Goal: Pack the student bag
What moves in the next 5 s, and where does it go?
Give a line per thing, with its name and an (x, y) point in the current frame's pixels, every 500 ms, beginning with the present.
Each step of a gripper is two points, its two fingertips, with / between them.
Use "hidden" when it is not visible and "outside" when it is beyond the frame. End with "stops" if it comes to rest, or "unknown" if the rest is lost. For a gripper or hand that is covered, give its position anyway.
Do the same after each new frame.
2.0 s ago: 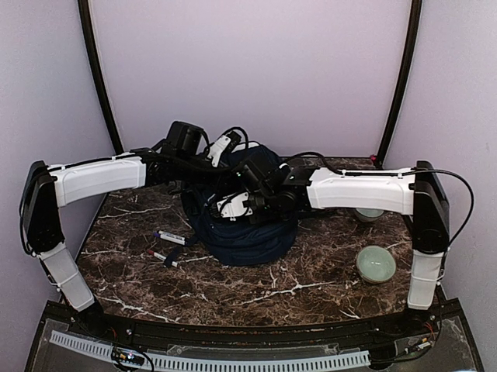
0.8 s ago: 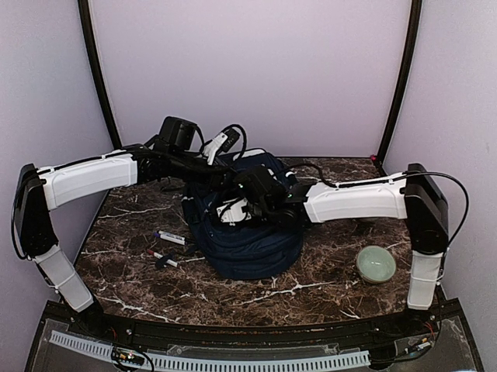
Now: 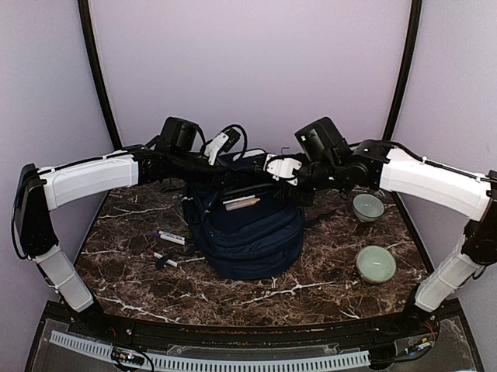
navy blue backpack: (245, 215) (245, 215) (245, 215) (245, 215) (246, 216) (252, 215) (258, 215) stops
pack of pencils: (242, 204) (242, 204) (242, 204) (243, 205) (244, 207) (248, 207) (254, 207) stops
robot's left gripper: (241, 178)/(241, 179) (241, 179)/(242, 179) (241, 178)/(242, 179) (221, 159)/(226, 161) (173, 212)/(173, 212) (205, 214)/(205, 214) (216, 208)/(217, 208) (169, 217)/(181, 218) (150, 247)/(162, 242) (156, 262)/(164, 256) (159, 261)/(166, 255)
robot's right gripper: (276, 197)/(282, 174) (260, 195)/(267, 175) (254, 177)/(257, 171) (267, 182)/(268, 181) (265, 185)/(265, 183) (266, 192)/(267, 190) (270, 191)/(270, 190) (271, 191)/(271, 190) (271, 192)/(271, 191) stops

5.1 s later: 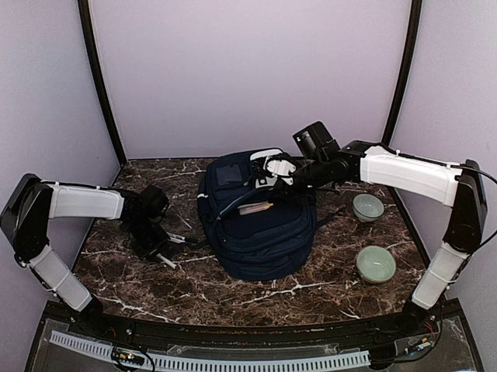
white marker with red cap: (162, 258) (153, 260) (194, 217) (247, 212) hidden hidden hidden hidden hidden (260, 210) (260, 210)
robot's left gripper: (159, 261)/(165, 256) (150, 259)/(153, 258) (195, 215)/(197, 214) (252, 210)/(254, 212) (256, 215)/(258, 219) (258, 210)/(259, 214) (259, 202)/(261, 212) (259, 205)/(261, 217) (226, 208)/(232, 221) (157, 202)/(167, 202) (160, 228)/(164, 225)

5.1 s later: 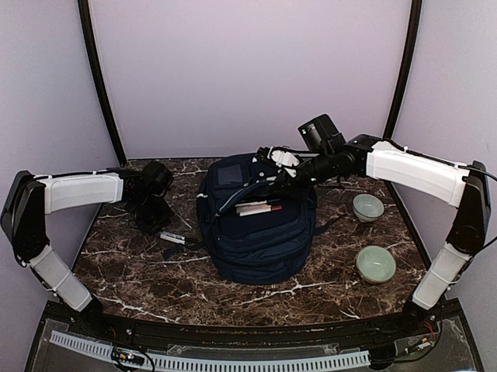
white marker with purple cap: (169, 237) (169, 237) (169, 237) (169, 237) (169, 237) (169, 237) (169, 237) (169, 237) (169, 237) (166, 238) (159, 240)
robot's left gripper: (162, 230)/(166, 227) (170, 240)/(175, 235) (170, 241)/(175, 237) (168, 242)/(173, 237) (167, 242)/(173, 236) (169, 237)/(177, 230) (164, 244)/(172, 237) (164, 243)/(172, 236) (169, 242)/(178, 235) (165, 249)/(173, 241) (155, 250)/(162, 245)

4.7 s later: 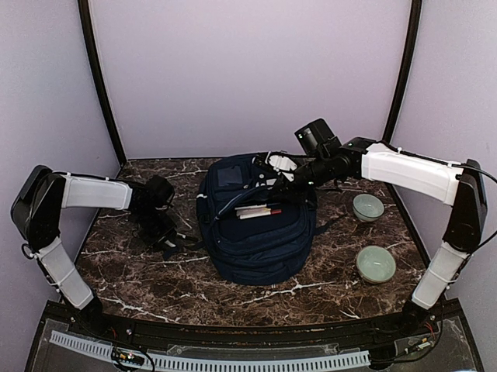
white marker with purple cap: (163, 239) (155, 241) (156, 242) (154, 239) (162, 224) (201, 197) (242, 208) hidden hidden hidden (259, 212)
robot's left gripper: (164, 249)/(172, 242) (154, 248)/(161, 245) (156, 247)/(161, 245) (157, 245)/(160, 245) (149, 225)/(152, 224) (203, 201)/(206, 203) (251, 225)/(253, 228) (256, 224)/(256, 228) (255, 210)/(255, 214) (255, 205)/(256, 214) (259, 210)/(262, 221)

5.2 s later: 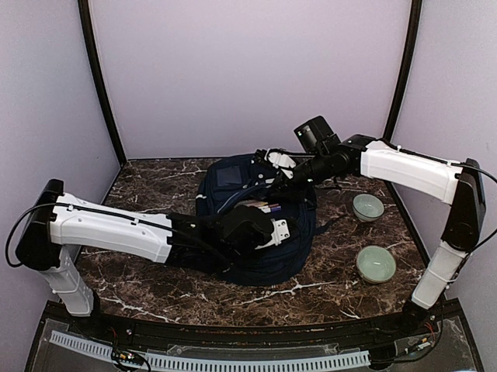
white pen with black cap: hidden hidden (180, 234) (180, 234) (180, 234) (180, 234) (181, 234) (181, 234) (178, 226) (176, 217) (203, 228)
robot's left gripper: (254, 217)/(258, 229) (202, 219)/(215, 229) (164, 209)/(180, 205) (166, 218)/(176, 210) (167, 228)/(174, 220) (176, 236)/(181, 228) (178, 236)/(182, 231) (178, 234)/(180, 232) (169, 217)/(170, 215) (172, 211)/(175, 211) (205, 227)/(207, 228)

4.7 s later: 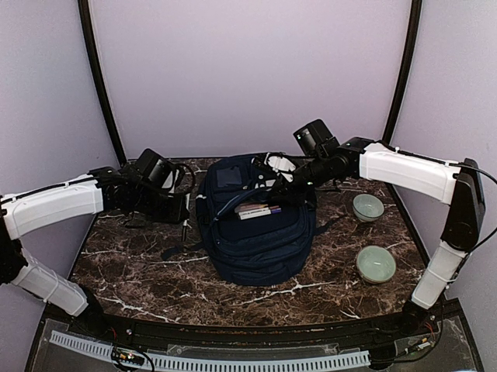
white pen with black cap: (186, 218) (216, 228) (235, 223) hidden hidden hidden hidden hidden (271, 216) hidden hidden
robot's left gripper: (185, 215)/(187, 215) (219, 240)/(221, 242) (238, 223)/(240, 225) (258, 221)/(258, 223) (260, 211)/(260, 213) (261, 210)/(261, 214) (261, 208)/(262, 216) (248, 214)/(250, 223) (208, 194)/(218, 207) (210, 216)/(221, 229) (210, 233)/(220, 244)
robot's right gripper: (268, 198)/(268, 197) (268, 198)/(268, 197) (268, 198)/(268, 197) (268, 198)/(268, 197) (267, 198)/(268, 197) (268, 198)/(268, 197) (268, 198)/(268, 197) (268, 198)/(268, 197) (273, 202)/(273, 201) (292, 234)/(292, 222) (300, 241)/(299, 227)

